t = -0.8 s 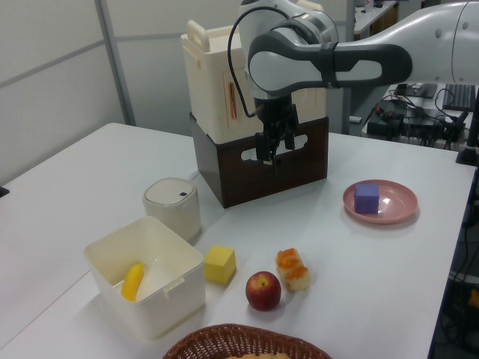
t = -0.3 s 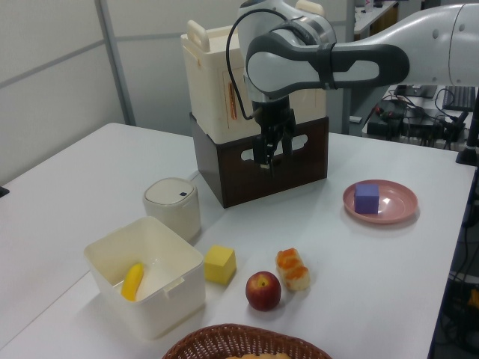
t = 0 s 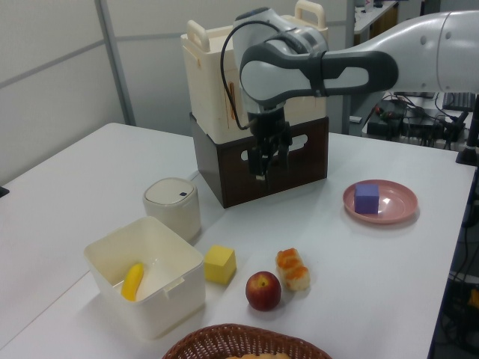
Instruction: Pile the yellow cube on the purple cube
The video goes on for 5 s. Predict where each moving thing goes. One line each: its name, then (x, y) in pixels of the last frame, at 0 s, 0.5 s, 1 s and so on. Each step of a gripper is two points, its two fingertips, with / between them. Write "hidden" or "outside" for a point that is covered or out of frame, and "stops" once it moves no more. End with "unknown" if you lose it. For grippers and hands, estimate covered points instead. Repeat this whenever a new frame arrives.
yellow cube: (219, 265) (219, 265) (219, 265) (219, 265) (219, 265) (219, 263) (224, 233) (258, 180) (317, 152) (358, 158) (368, 173)
gripper: (284, 168)/(266, 187) (265, 197)/(246, 214) (241, 226)/(221, 245) (230, 242)/(209, 261) (231, 248)/(211, 267) (230, 253)/(213, 270) (226, 230)/(213, 241) (265, 170)/(252, 180) (329, 140)/(318, 150) (373, 149)/(365, 159) (376, 166)/(368, 175)

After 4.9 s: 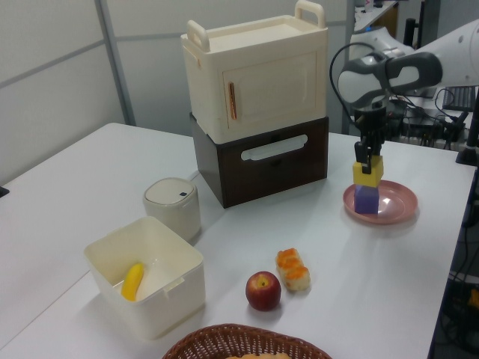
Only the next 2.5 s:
gripper: (376, 163)/(368, 173) (375, 170)/(366, 181) (371, 160)/(359, 176) (339, 140)/(326, 156) (301, 141)/(291, 159) (275, 161)/(265, 182)

